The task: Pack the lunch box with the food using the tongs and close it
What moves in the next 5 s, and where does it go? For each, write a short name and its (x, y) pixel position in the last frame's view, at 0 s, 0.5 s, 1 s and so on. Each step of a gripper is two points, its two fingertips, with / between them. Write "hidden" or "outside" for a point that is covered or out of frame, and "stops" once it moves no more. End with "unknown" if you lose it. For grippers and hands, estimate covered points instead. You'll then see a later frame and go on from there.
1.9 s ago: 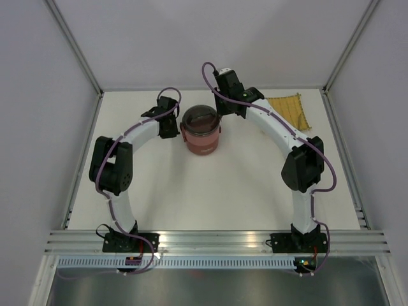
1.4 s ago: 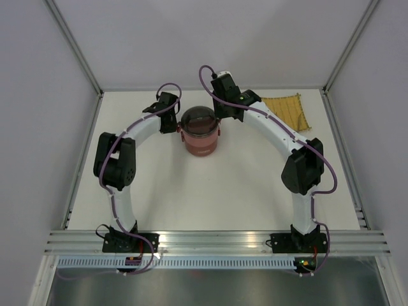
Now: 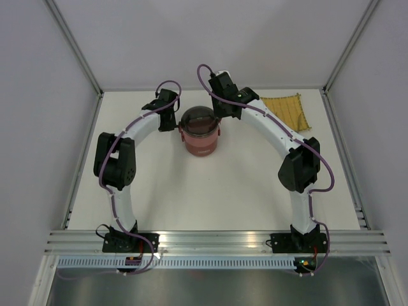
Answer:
red lunch box with dark lid: (200, 131) (200, 131) (202, 133) (203, 135) (203, 137) (205, 139) (204, 141) (197, 142) (186, 143) (193, 143) (197, 143)
robot's left gripper: (170, 130)/(170, 130) (171, 130)/(171, 130) (172, 133)/(172, 133) (173, 137)/(173, 137) (173, 140)/(173, 140) (175, 142)/(175, 142) (176, 142)/(176, 142) (172, 137)/(172, 137) (175, 120)/(175, 120) (180, 121)/(180, 121) (178, 124)/(178, 124)
robot's right gripper: (219, 114)/(220, 114) (219, 115)/(220, 115) (220, 115)/(221, 115) (221, 118)/(221, 118) (221, 122)/(222, 121) (224, 125)/(224, 125) (224, 126)/(225, 126) (219, 127)/(220, 127) (206, 133)/(215, 134) (220, 139)/(223, 139) (220, 122)/(235, 124)

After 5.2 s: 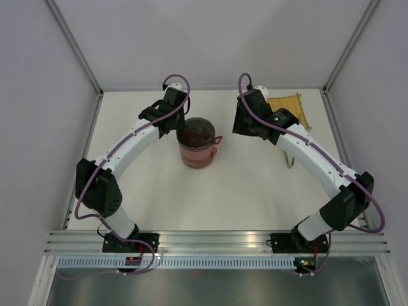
robot's left gripper: (178, 124)/(178, 124) (178, 124)/(178, 124) (178, 124)/(178, 124) (175, 127)/(175, 127) (190, 127)/(190, 127) (202, 137)/(202, 137) (204, 134)/(204, 134) (194, 134)/(194, 134) (142, 117)/(153, 115) (162, 124)/(174, 121) (172, 120)/(182, 116)
robot's right gripper: (235, 128)/(243, 129) (229, 147)/(232, 147) (221, 137)/(221, 137) (228, 162)/(228, 162) (240, 146)/(240, 146) (228, 149)/(228, 149) (217, 149)/(217, 149) (223, 139)/(223, 139) (223, 138)/(223, 138) (221, 140)/(221, 140) (220, 141)/(220, 141)

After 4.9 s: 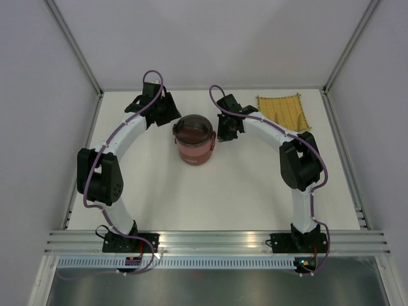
red lunch box with dark lid: (194, 140) (195, 145) (191, 150) (190, 159) (190, 159) (190, 158) (193, 156) (195, 154) (196, 152) stops
robot's left gripper: (170, 120)/(181, 116) (175, 122)/(185, 119) (178, 125)/(187, 121) (174, 132)/(183, 127) (148, 144)/(159, 139) (154, 171)/(164, 166) (159, 164)/(169, 162) (161, 157)/(170, 156) (163, 158)/(171, 157) (163, 155)/(171, 154) (163, 153)/(170, 153)
robot's right gripper: (220, 140)/(220, 140) (220, 146)/(220, 146) (216, 146)/(216, 146) (214, 148)/(214, 148) (225, 143)/(225, 143) (221, 154)/(221, 154) (223, 159)/(223, 159) (225, 160)/(225, 160) (224, 164)/(224, 164) stops

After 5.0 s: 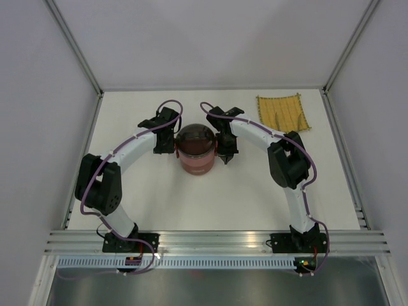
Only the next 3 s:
red lunch box with dark lid: (196, 149) (198, 148) (204, 140) (208, 133) stops
robot's left gripper: (163, 153)/(170, 153) (166, 150)/(173, 150) (171, 146)/(178, 145) (177, 137)/(184, 136) (149, 119)/(169, 115) (134, 124)/(156, 125) unknown
robot's right gripper: (224, 163)/(224, 163) (222, 165)/(222, 165) (230, 145)/(230, 145) (237, 142)/(239, 142) (247, 111)/(268, 113) (262, 115)/(283, 114) unknown

